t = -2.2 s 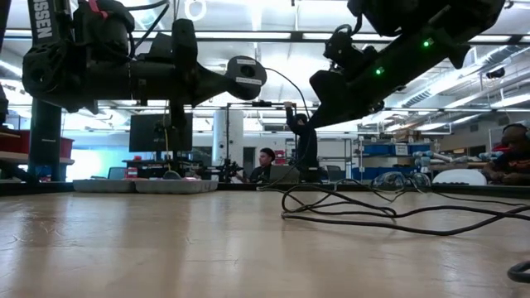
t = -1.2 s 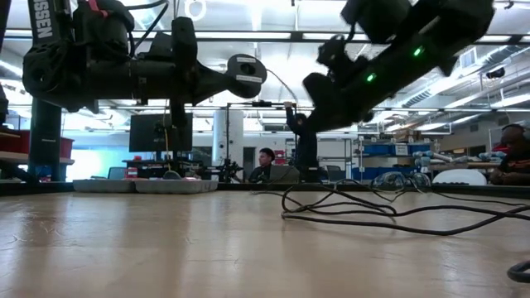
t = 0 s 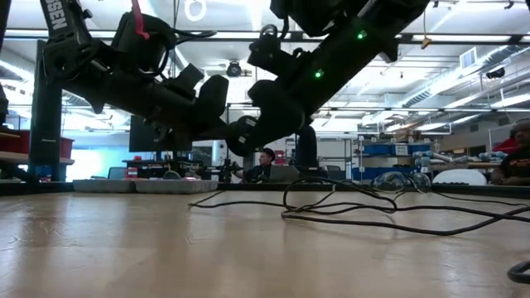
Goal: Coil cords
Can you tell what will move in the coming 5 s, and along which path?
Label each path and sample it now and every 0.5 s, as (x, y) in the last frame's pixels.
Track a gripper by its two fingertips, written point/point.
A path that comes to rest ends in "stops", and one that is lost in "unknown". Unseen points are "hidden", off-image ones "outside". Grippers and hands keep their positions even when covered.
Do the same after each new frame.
black spool with white labels: (244, 136) (236, 117) (236, 99) (243, 86) (245, 86) (251, 105) (255, 129) (256, 143) (263, 130) (269, 116) (266, 115)
robot's left gripper: (235, 135)/(235, 135) (224, 117)/(224, 117) (224, 102)/(224, 102) (232, 90)/(232, 90) (234, 87)/(234, 87) (239, 111)/(239, 111) (245, 133)/(245, 133) (243, 145)/(243, 145) (249, 129)/(249, 129) (258, 109)/(258, 109) (253, 109)/(253, 109)
robot's right gripper: (247, 147)/(249, 146) (276, 159)/(279, 158) (274, 139)/(280, 142) (270, 134)/(279, 140) (270, 139)/(271, 139) (241, 129)/(241, 129) (241, 129)/(241, 129) (263, 119)/(263, 119) (276, 128)/(276, 128) (291, 165)/(291, 165) (245, 136)/(245, 136)

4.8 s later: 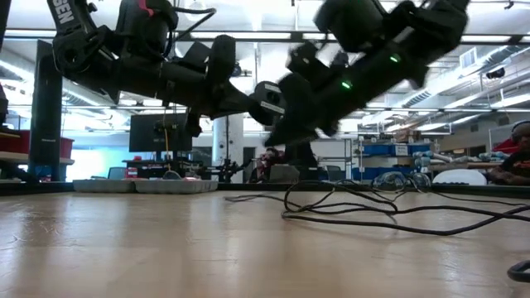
black spool with white labels: (270, 103) (260, 131) (252, 144) (247, 133) (242, 123) (239, 115) (238, 110) (239, 102) (244, 91) (253, 90) (254, 113)
robot's left gripper: (256, 105)/(256, 105) (250, 127)/(250, 127) (240, 153)/(240, 153) (242, 149)/(242, 149) (239, 121)/(239, 121) (225, 113)/(225, 113) (226, 109)/(226, 109) (228, 104)/(228, 104) (231, 94)/(231, 94) (241, 92)/(241, 92) (245, 109)/(245, 109)
robot's right gripper: (264, 143)/(264, 143) (238, 124)/(238, 124) (254, 126)/(254, 126) (281, 149)/(282, 149) (286, 158)/(288, 158) (301, 142)/(302, 142) (278, 120)/(285, 125) (276, 122)/(277, 123) (279, 139)/(279, 139) (251, 111)/(251, 111) (242, 98)/(242, 98)

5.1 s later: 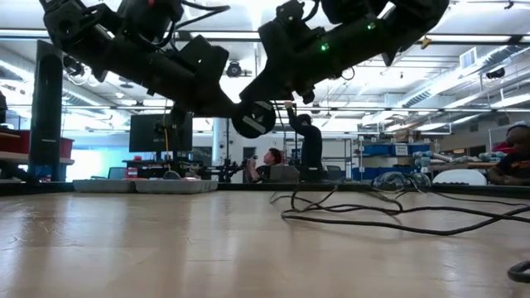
black spool with white labels: (253, 118) (251, 116) (254, 105) (255, 104) (254, 106) (256, 109) (261, 99) (255, 111) (245, 136) (240, 147) (235, 157)
robot's left gripper: (243, 114)/(243, 114) (240, 113)/(240, 113) (244, 103)/(244, 103) (244, 102)/(244, 102) (243, 103)/(243, 103) (241, 115)/(241, 115) (251, 89)/(251, 89) (244, 110)/(244, 110) (232, 135)/(232, 135) (226, 146)/(226, 146) (221, 154)/(221, 154)
robot's right gripper: (242, 97)/(242, 97) (305, 92)/(305, 92) (300, 140)/(302, 142) (269, 147)/(278, 149) (269, 125)/(270, 125) (268, 91)/(268, 91) (277, 140)/(277, 140) (217, 121)/(217, 121) (234, 119)/(234, 119) (242, 117)/(243, 118) (266, 143)/(269, 143)

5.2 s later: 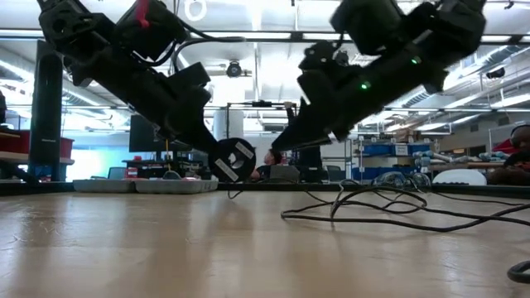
black spool with white labels: (233, 161) (235, 157) (238, 152) (243, 147) (244, 144) (243, 147) (246, 135) (250, 123) (250, 118) (250, 114) (253, 106)
robot's left gripper: (222, 153)/(222, 153) (225, 149)/(225, 149) (228, 146)/(228, 146) (232, 140)/(232, 140) (233, 138)/(233, 138) (232, 141)/(232, 141) (240, 124)/(240, 124) (239, 119)/(239, 119) (237, 116)/(237, 116) (240, 111)/(240, 111) (243, 103)/(243, 103)
robot's right gripper: (275, 147)/(278, 148) (283, 158)/(285, 157) (288, 172)/(289, 170) (291, 179)/(291, 179) (246, 120)/(246, 120) (269, 127)/(269, 127) (300, 169)/(300, 169) (302, 173)/(303, 173) (300, 176)/(303, 176) stops

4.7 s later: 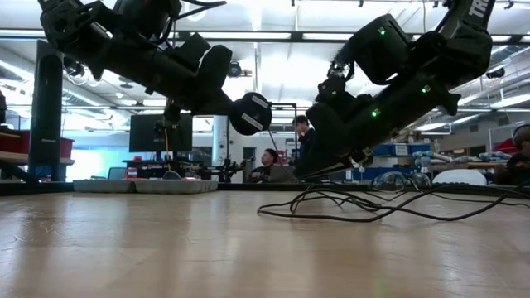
black spool with white labels: (250, 114) (255, 100) (255, 101) (245, 130) (241, 140) (245, 124) (244, 110) (244, 104) (242, 107) (239, 113) (237, 124)
black cord: (365, 203) (364, 201) (359, 203) (357, 200) (354, 199) (352, 202) (351, 201) (350, 202) (348, 202) (344, 201) (342, 200)
robot's left gripper: (240, 111)/(240, 111) (244, 98)/(244, 98) (244, 100)/(244, 100) (230, 136)/(230, 136) (229, 141)/(229, 141) (231, 116)/(231, 116) (232, 106)/(232, 106) (232, 103)/(232, 103) (232, 101)/(232, 101) (229, 112)/(229, 112) (222, 137)/(222, 137)
robot's right gripper: (296, 174)/(301, 175) (299, 179)/(301, 179) (234, 180)/(234, 180) (212, 122)/(212, 122) (263, 113)/(263, 113) (277, 137)/(277, 137) (268, 148)/(271, 148) (271, 161)/(277, 163) (270, 171)/(270, 171) (209, 155)/(209, 155) (210, 120)/(210, 120)

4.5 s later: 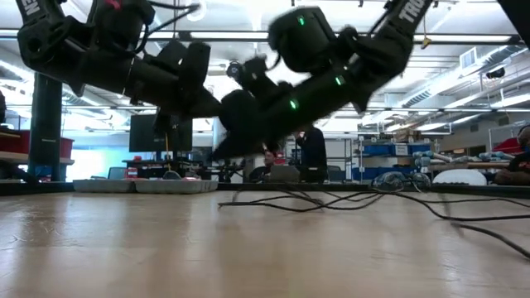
black spool with white labels: (239, 113) (237, 124) (235, 134) (234, 136) (234, 127) (234, 118) (234, 109) (234, 106) (234, 106) (235, 99) (235, 101)
black cord: (344, 201) (342, 200) (340, 199) (339, 198) (338, 198) (337, 197) (335, 196) stops
robot's left gripper: (229, 112)/(229, 112) (222, 137)/(222, 137) (221, 141)/(221, 141) (224, 129)/(224, 129) (224, 118)/(224, 118) (223, 112)/(223, 112) (224, 101)/(224, 101) (224, 103)/(224, 103) (223, 102)/(223, 102) (224, 95)/(224, 94) (224, 97)/(224, 97)
robot's right gripper: (209, 155)/(209, 155) (210, 120)/(210, 120) (229, 122)/(229, 122) (270, 140)/(270, 140) (280, 159)/(282, 159) (277, 164)/(278, 164) (271, 159)/(273, 160) (275, 149)/(277, 151) (268, 140)/(271, 143) (269, 156)/(273, 161) (267, 144)/(267, 145)

